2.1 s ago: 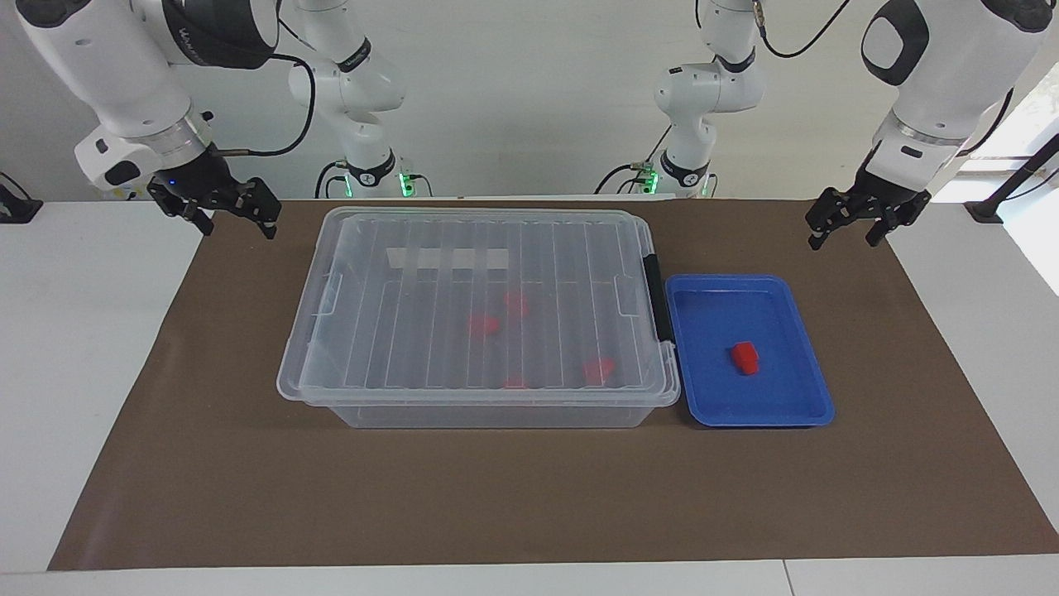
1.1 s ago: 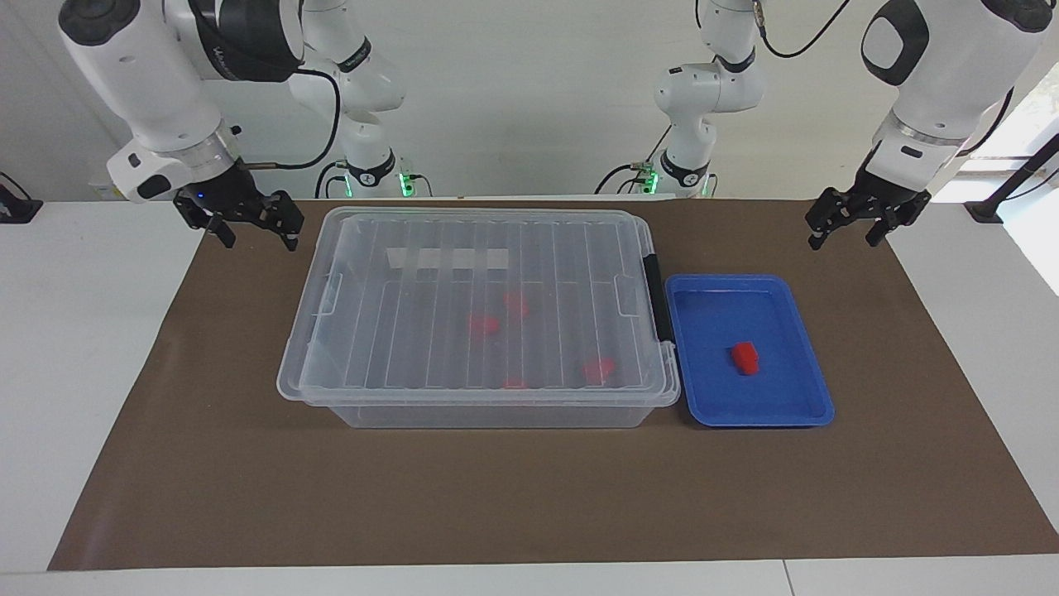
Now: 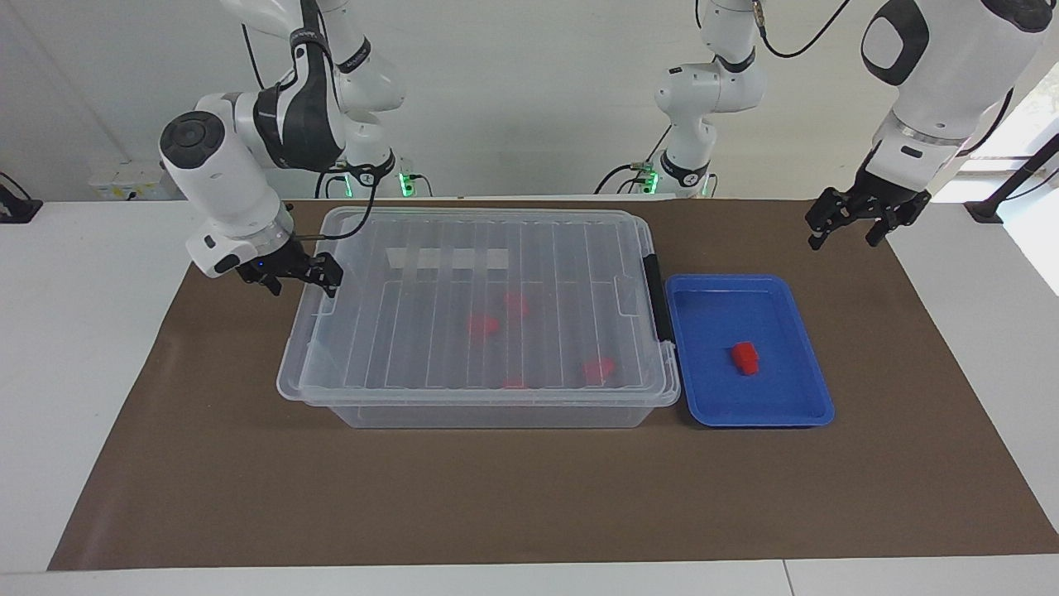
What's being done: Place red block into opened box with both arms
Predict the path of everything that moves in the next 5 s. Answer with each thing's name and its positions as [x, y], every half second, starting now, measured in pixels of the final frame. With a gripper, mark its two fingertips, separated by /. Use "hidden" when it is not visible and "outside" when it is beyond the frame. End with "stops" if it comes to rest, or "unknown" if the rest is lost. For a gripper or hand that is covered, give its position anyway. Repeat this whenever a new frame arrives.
clear plastic lid: [478, 300] [478, 300] [466, 300] [420, 298] [405, 297] [392, 296] [377, 296] [365, 296] stops
red block: [746, 358] [746, 358] [746, 358] [746, 358] [746, 358] [749, 357] [766, 338] [747, 303] [668, 285] [605, 294] [587, 316]
robot's left gripper: [820, 244]/[873, 240] [819, 249]/[872, 245] [781, 295]/[831, 291] [735, 343]/[779, 339] [729, 353]/[769, 349] [738, 354]/[755, 352] [755, 337]/[770, 336] [763, 289]/[781, 287] [652, 274]/[670, 273] [592, 292]/[609, 291] [578, 314]/[594, 313]
robot's right gripper: [279, 291]/[331, 293] [270, 290]/[321, 293] [250, 290]/[301, 291] [204, 289]/[256, 287] [188, 288]/[240, 285] [174, 290]/[228, 284] [162, 288]/[216, 282] [149, 288]/[203, 279] [145, 283]/[201, 274] [178, 266]/[237, 264] [191, 242]/[250, 245]

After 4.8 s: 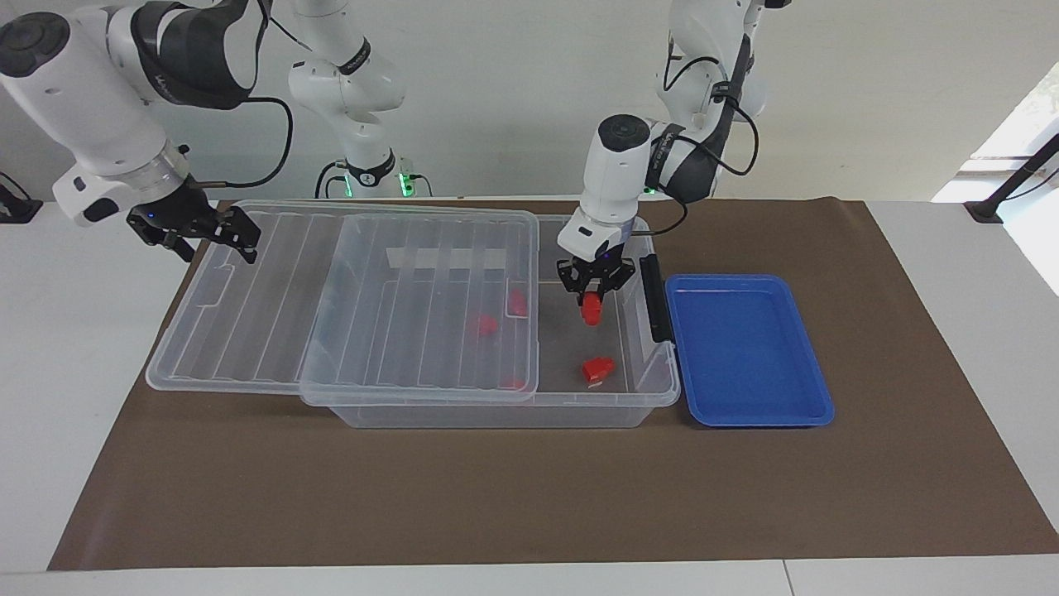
clear plastic lid: [362, 296] [362, 296] [362, 296] [362, 296] [362, 296] [362, 296] [362, 296] [370, 296] [397, 299] [422, 300] [454, 300]
red block: [591, 308] [583, 326] stops
robot's left gripper: [582, 304]/[598, 304] [573, 322]/[589, 321] [560, 320]/[601, 318] [574, 299]/[620, 297] [633, 282]/[680, 275] [718, 294]/[766, 286] [774, 270]/[826, 263] [811, 244]/[865, 238] stops
robot's right gripper: [191, 256]/[250, 258] [191, 240]/[250, 243] [192, 240]/[250, 243] [186, 240]/[245, 243] [159, 250]/[188, 251] [145, 250]/[145, 250] [156, 268]/[157, 268] [196, 284]/[196, 284] [220, 292]/[221, 292] [247, 298]/[248, 298] [274, 305]/[274, 305]

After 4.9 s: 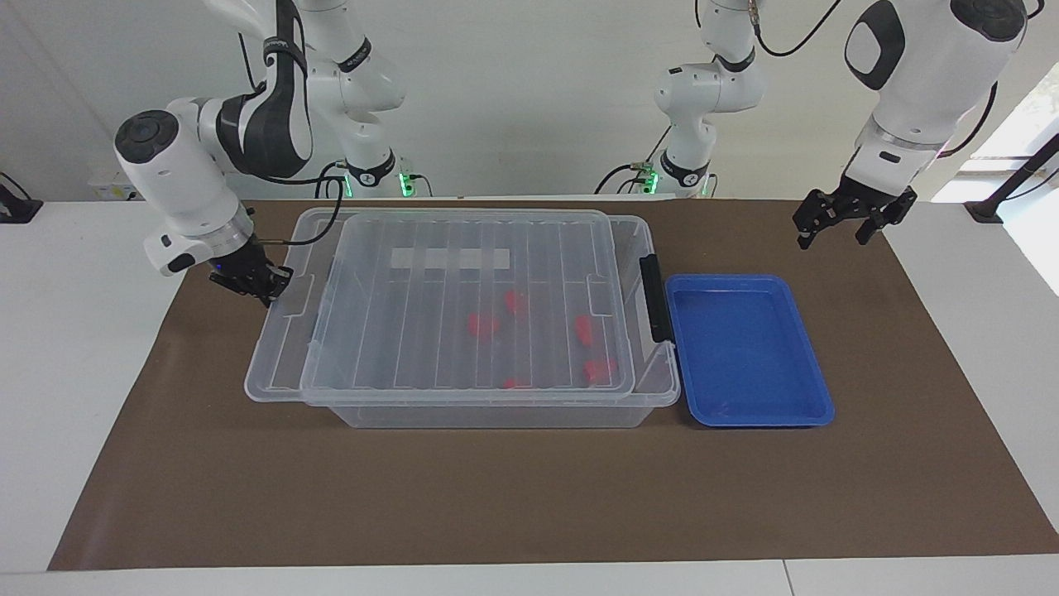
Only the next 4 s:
clear plastic lid: [448, 300] [474, 300] stops
robot's right gripper: [272, 304]/[272, 304] [297, 306]/[298, 306] [303, 306]/[304, 306] [291, 287]/[292, 287] [229, 226]/[230, 226] [212, 233]/[255, 237] [212, 237]/[270, 240] stops

